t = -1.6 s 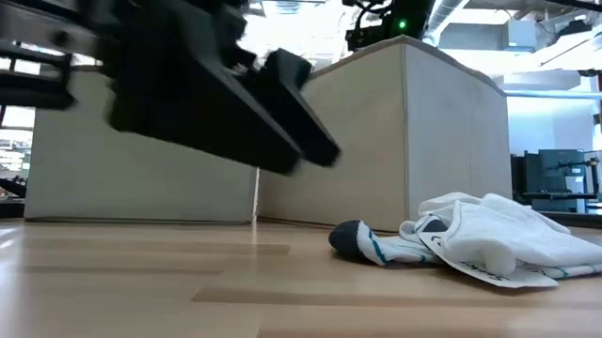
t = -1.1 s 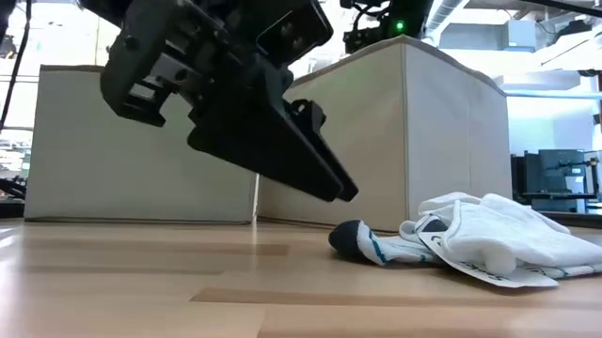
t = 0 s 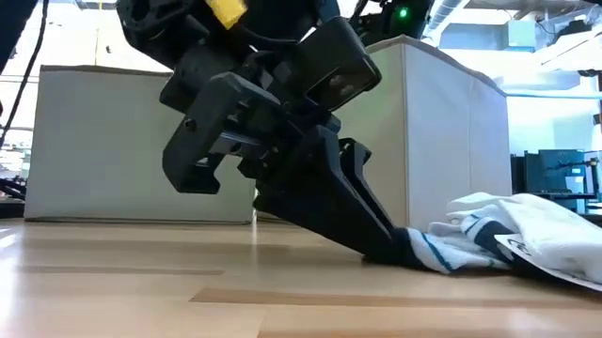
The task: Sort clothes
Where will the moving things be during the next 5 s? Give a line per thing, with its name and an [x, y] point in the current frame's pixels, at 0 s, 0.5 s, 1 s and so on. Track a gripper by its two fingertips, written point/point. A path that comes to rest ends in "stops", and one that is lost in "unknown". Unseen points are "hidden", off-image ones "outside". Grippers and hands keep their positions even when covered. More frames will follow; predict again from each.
striped sock with dark toe: [461, 246] [419, 153] [377, 60] [341, 5] [312, 7] [301, 6] [293, 4] [324, 2] [367, 5] [365, 23] hidden
striped sock with dark heel: [536, 240] [426, 230] [316, 219] [250, 212] stops
white sock with tag: [549, 235] [469, 236] [389, 238] [340, 238] stops
left gripper: [399, 257]/[408, 252] outside outside outside outside outside outside outside [164, 9]/[204, 6] [154, 64]/[189, 43] [105, 107]/[188, 137]
right gripper: [369, 86]/[382, 86] outside outside outside outside outside outside outside outside [371, 38]/[378, 39] [380, 73]/[389, 73]

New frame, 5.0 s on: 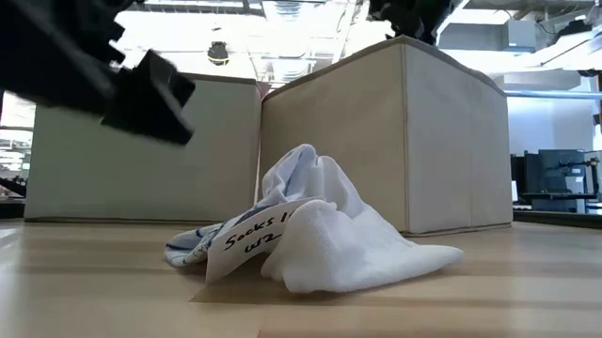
striped sock with dark heel: [250, 212] [262, 212] [273, 212] [283, 213] [274, 210] [247, 151] [235, 93] [243, 44] [231, 26] [203, 34] [207, 34]
white sock with tag: [340, 238] [353, 240] [365, 243] [374, 244] stops
left gripper: [105, 107]/[188, 137] [143, 161]/[204, 174] [181, 214]/[219, 211] [215, 256]/[232, 241] [208, 224]/[217, 215] [199, 127]/[208, 119] [201, 57]/[209, 50] [192, 25]/[200, 18] [176, 8]/[184, 4] [158, 4]/[167, 0] [158, 3]/[167, 0]
right gripper: [380, 73]/[389, 73] [381, 75]/[393, 75] [381, 76]/[397, 76] [384, 83]/[403, 83] [390, 101]/[409, 101] [386, 85]/[404, 85] [360, 40]/[382, 38] outside outside [252, 39]/[269, 64] [247, 31]/[260, 43]

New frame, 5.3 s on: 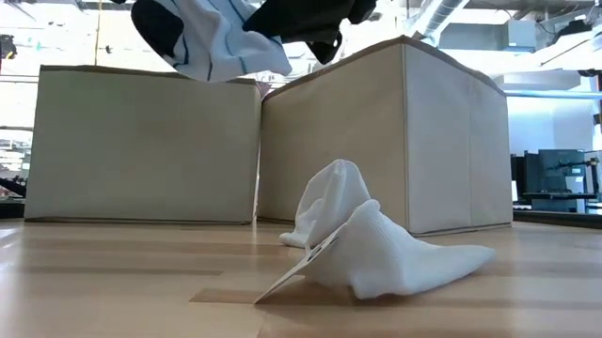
left gripper: [158, 2]/[167, 0] [147, 12]/[168, 21] [137, 23]/[170, 42] [135, 46]/[175, 69] [134, 93]/[176, 110] [134, 95]/[178, 109] [134, 96]/[179, 109] [155, 98]/[191, 110] [165, 89]/[199, 101] [167, 86]/[201, 98] [183, 71]/[211, 79]
right gripper: [245, 26]/[254, 30] [301, 41]/[310, 43] [357, 56]/[367, 57] [391, 79]/[404, 79] [393, 87]/[416, 88] [437, 18]/[472, 23] outside outside outside outside outside

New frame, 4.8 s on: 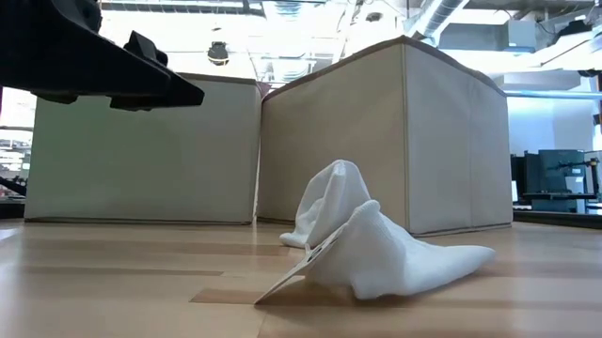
black sock with tag: hidden hidden [334, 31] [300, 7] [277, 4] [248, 3] [216, 3] [188, 34] hidden hidden hidden
left gripper: [167, 85]/[201, 98] [205, 49]/[225, 51] [241, 14]/[247, 8] outside outside outside outside [181, 17]/[188, 13] [170, 71]/[178, 69] [166, 115]/[175, 113] [159, 110]/[180, 108]
right gripper: outside outside outside outside outside outside outside [396, 75]/[438, 41] [401, 69]/[450, 26] [397, 70]/[436, 28] [401, 175]/[425, 164]

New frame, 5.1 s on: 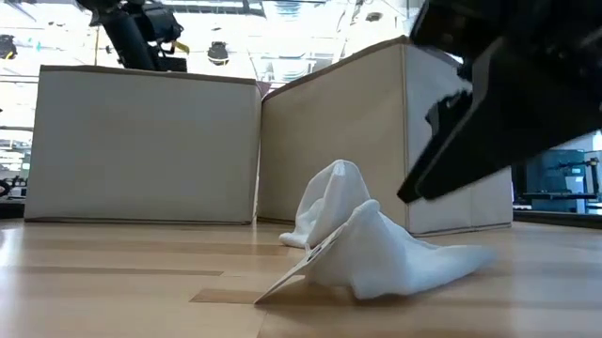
white sock with tag: [374, 244] [342, 246] [346, 248] [295, 180] [245, 111] [194, 43] [215, 43] [237, 43] [263, 42] [307, 37] [334, 34]
left gripper: [158, 109]/[181, 107] [162, 68]/[169, 63] [107, 17]/[150, 8] [119, 12]/[155, 5] [130, 7]/[159, 3] [141, 2]/[164, 0] outside outside outside outside outside
right gripper: [402, 196]/[423, 192] [374, 242]/[386, 250] [371, 205]/[378, 214] outside outside outside outside outside outside outside outside

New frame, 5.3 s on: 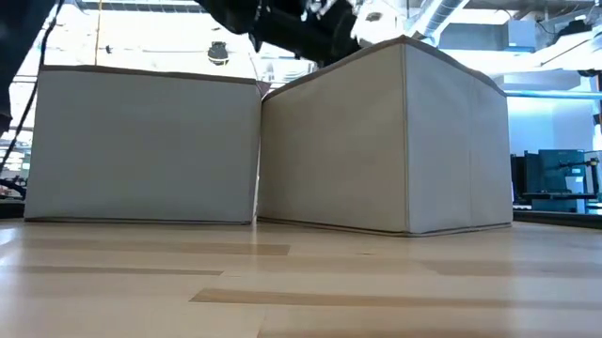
left gripper: [367, 96]/[376, 92] [341, 113]/[360, 109] outside outside outside outside [124, 60]/[160, 30] [103, 64]/[133, 47] [77, 69]/[100, 68] [80, 80]/[99, 78] [82, 91]/[98, 89]
right gripper: outside outside outside outside outside [566, 63]/[584, 49] [555, 34]/[572, 30] [529, 55]/[553, 50] [499, 88]/[532, 81] [498, 101]/[518, 85] [497, 114]/[504, 90]

